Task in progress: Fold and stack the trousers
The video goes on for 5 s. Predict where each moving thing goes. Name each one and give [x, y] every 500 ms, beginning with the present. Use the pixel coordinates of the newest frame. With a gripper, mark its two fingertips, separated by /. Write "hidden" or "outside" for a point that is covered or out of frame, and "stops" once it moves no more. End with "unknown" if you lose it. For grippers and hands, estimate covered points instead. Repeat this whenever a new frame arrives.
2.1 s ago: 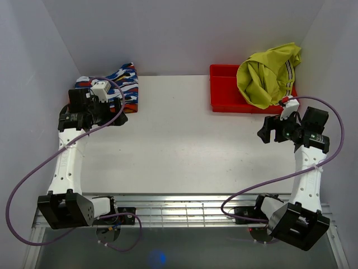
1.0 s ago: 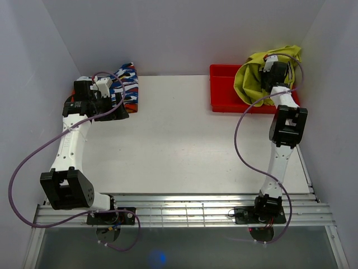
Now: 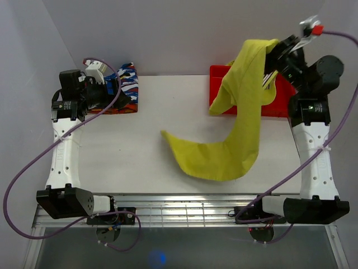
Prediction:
yellow-green trousers: [237, 118] [215, 140] [213, 143] [213, 143] [213, 142] [211, 141] [205, 141] [199, 140] [201, 143] [202, 142] [197, 134]
robot's left gripper: [115, 98]/[130, 99] [130, 102]/[141, 108] [136, 114]/[146, 117] [140, 143]/[150, 149] [146, 149]/[157, 158] [151, 148]/[151, 148] [88, 141]/[88, 141] [68, 140]/[68, 140] [83, 135]/[92, 142] [98, 132]/[104, 140] [99, 140]/[99, 140]
robot's right gripper: [249, 44]/[249, 44] [207, 122]/[207, 121] [201, 136]/[208, 121] [213, 177]/[218, 162] [216, 166]/[217, 165] [234, 151]/[234, 150] [266, 151]/[267, 151] [285, 162]/[286, 162] [290, 157]/[290, 156] [295, 151]/[295, 151] [303, 128]/[303, 127]

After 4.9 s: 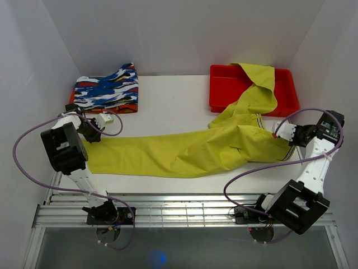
yellow-green trousers: [200, 138] [188, 119] [166, 103] [171, 106] [178, 110] [181, 118] [199, 129] [205, 140] stops
robot's left gripper: [99, 140]/[99, 140] [88, 128]/[88, 128] [66, 116]/[66, 116] [75, 109]/[83, 114] [155, 129]/[156, 143] [124, 113]/[132, 124] [158, 106]/[164, 117] [183, 89]/[190, 96] [215, 96]/[222, 102] [216, 94]/[224, 101] [220, 100]/[225, 105]
robot's right gripper: [300, 136]/[301, 135] [265, 65]/[266, 64] [226, 28]/[227, 27] [212, 18]/[213, 17] [196, 39]/[196, 38] [249, 72]/[249, 71] [267, 154]/[267, 149] [263, 147]/[269, 126] [264, 137]/[280, 124] [262, 135]/[278, 124] [263, 143]/[279, 139]

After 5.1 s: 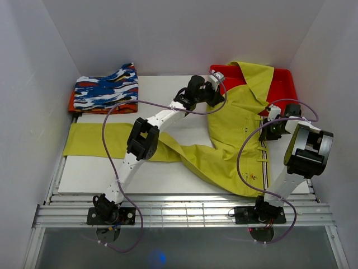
yellow-green trousers: [205, 140] [198, 141] [192, 144] [195, 145] [198, 146] [202, 147] [199, 149] [200, 149] [202, 147] [201, 148] [198, 152]
robot's left gripper: [224, 99]/[224, 99] [210, 78]/[210, 78] [182, 123]/[187, 132] [159, 85]/[168, 91] [152, 116]/[157, 124] [140, 133]/[140, 133] [90, 115]/[93, 116] [129, 123]/[140, 132] [135, 123]/[141, 135] [134, 138]/[134, 138] [119, 141]/[119, 141]
robot's right gripper: [260, 139]/[261, 139] [259, 133]/[260, 133] [257, 134]/[257, 134] [281, 141]/[282, 141] [284, 140]/[284, 140] [290, 129]/[290, 129] [293, 126]/[293, 126] [293, 127]/[293, 127] [292, 128]/[292, 128] stops

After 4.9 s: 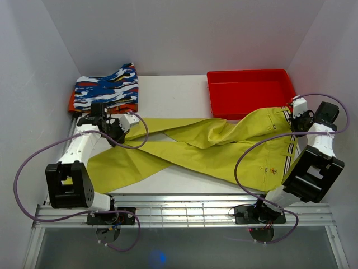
yellow-green trousers: [199, 152] [195, 153] [195, 151] [191, 149] [190, 149] [190, 151] [190, 151] [190, 150] [193, 151] [197, 150] [186, 147]
robot's left gripper: [123, 142]/[123, 142] [118, 141]/[119, 142] [123, 141]/[123, 141] [77, 104]/[77, 104] [75, 117]/[75, 117] [73, 122]/[84, 122] [85, 138]/[91, 148] [91, 142]/[92, 144] [82, 122]/[82, 122] [56, 136]/[56, 136] [68, 125]/[68, 125]
robot's right gripper: [293, 129]/[293, 129] [292, 130]/[292, 130] [291, 131]/[292, 131] [295, 132]/[296, 132] [300, 132]/[300, 132] [302, 130]/[302, 130] [301, 131]/[301, 131] [301, 131]/[301, 131] [300, 130]/[300, 130] [307, 131]/[307, 131] [291, 128]/[291, 128]

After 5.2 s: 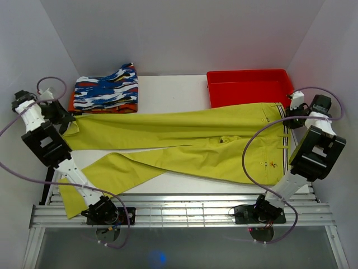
yellow-green trousers: [181, 146] [184, 143] [186, 142] [186, 142] [186, 138] [189, 136] [195, 137] [190, 142] [188, 144] [187, 146] [187, 149]
robot's left gripper: [74, 119]/[74, 119] [65, 123]/[77, 123] [76, 170]/[85, 175] [72, 169]/[81, 176] [79, 179]/[79, 179] [63, 102]/[63, 102] [71, 164]/[71, 164] [49, 156]/[62, 167] [79, 163]/[90, 169] [74, 171]/[83, 175] [80, 137]/[90, 144]
robot's right gripper: [285, 123]/[285, 123] [293, 121]/[310, 114] [268, 169]/[276, 155] [265, 185]/[270, 167] [273, 169]/[273, 169] [271, 164]/[271, 163] [276, 175]/[276, 175] [284, 167]/[288, 152] [276, 171]/[280, 166] [283, 176]/[286, 171] [289, 136]/[293, 133]

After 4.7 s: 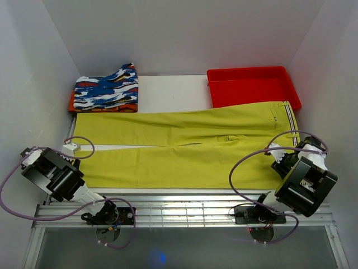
yellow-green trousers: [187, 149] [187, 149] [187, 149] [187, 149] [187, 148] [187, 148] [191, 157] [191, 159] [191, 159] [190, 159] [189, 155]
robot's left gripper: [69, 172]/[80, 177] [88, 133]/[98, 138] [92, 128]/[102, 131] [96, 135]/[106, 138] [85, 118]/[96, 123] [86, 118]/[91, 122] [95, 145]/[98, 148] [77, 115]/[84, 121] [89, 133]/[93, 138] [88, 132]/[88, 132] [75, 113]/[75, 113]
robot's right gripper: [283, 179]/[287, 173] [282, 128]/[285, 126] [284, 98]/[296, 86] [273, 113]/[280, 101] [277, 107]/[277, 106] [277, 115]/[278, 114] [283, 120]/[283, 119] [284, 121]/[284, 120] [284, 121]/[284, 120] [286, 120]/[286, 119] [292, 111]/[293, 110]

